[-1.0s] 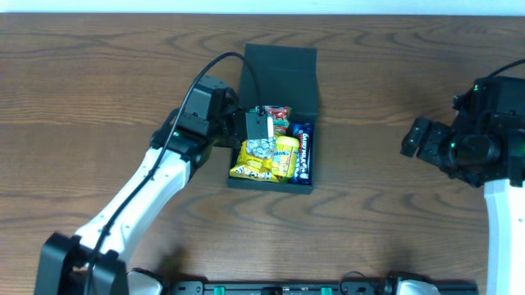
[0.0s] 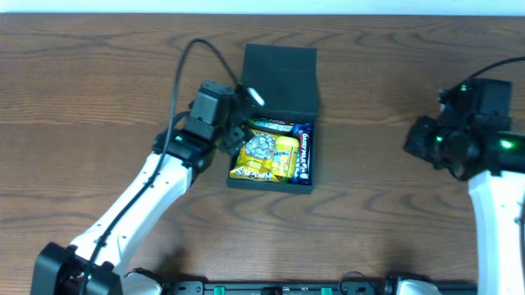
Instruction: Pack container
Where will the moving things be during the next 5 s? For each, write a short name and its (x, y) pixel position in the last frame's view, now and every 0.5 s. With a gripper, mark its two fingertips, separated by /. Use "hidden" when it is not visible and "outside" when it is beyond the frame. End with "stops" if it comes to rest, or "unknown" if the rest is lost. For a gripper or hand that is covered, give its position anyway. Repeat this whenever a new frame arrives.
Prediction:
left gripper: (244, 143)/(250, 131) (226, 146)/(230, 127) (213, 145)/(216, 122) (209, 138)/(210, 117) (221, 112)/(221, 106) (231, 78)/(230, 73) (230, 72)/(229, 67) (226, 88)/(225, 84) (223, 104)/(222, 100) (225, 96)/(224, 91) (227, 92)/(227, 88)
right gripper: (406, 148)/(417, 122) (352, 128)/(356, 115) (317, 109)/(317, 105) (310, 93)/(310, 89) (308, 95)/(308, 91) (307, 98)/(307, 93) (307, 98)/(307, 94) (307, 98)/(307, 94) (307, 98)/(307, 94) (309, 96)/(309, 91) (311, 93)/(312, 87)

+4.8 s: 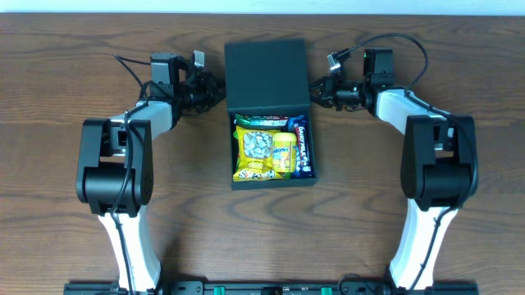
dark green box with hinged lid: (270, 114) (271, 114) (273, 115) (274, 125) (273, 147) stops
left gripper: (227, 93)/(226, 88) (228, 91)/(227, 87) (228, 89)/(228, 85) (229, 95)/(229, 91) (232, 117)/(230, 112) (230, 159)/(217, 149) (229, 202)/(204, 185) (223, 220)/(190, 202) (210, 203)/(172, 188) (203, 192)/(161, 178) (203, 190)/(161, 177)
right gripper: (309, 93)/(309, 88) (315, 92)/(315, 87) (320, 92)/(321, 86) (326, 95)/(327, 90) (333, 113)/(335, 109) (335, 160)/(349, 153) (337, 207)/(364, 197) (338, 235)/(372, 223) stops

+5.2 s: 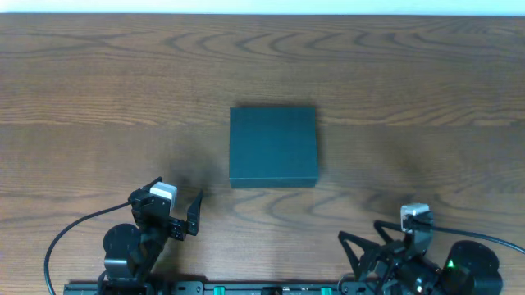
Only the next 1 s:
right gripper: (340, 234)/(375, 222) (345, 206)/(390, 191) (340, 211)/(380, 199)

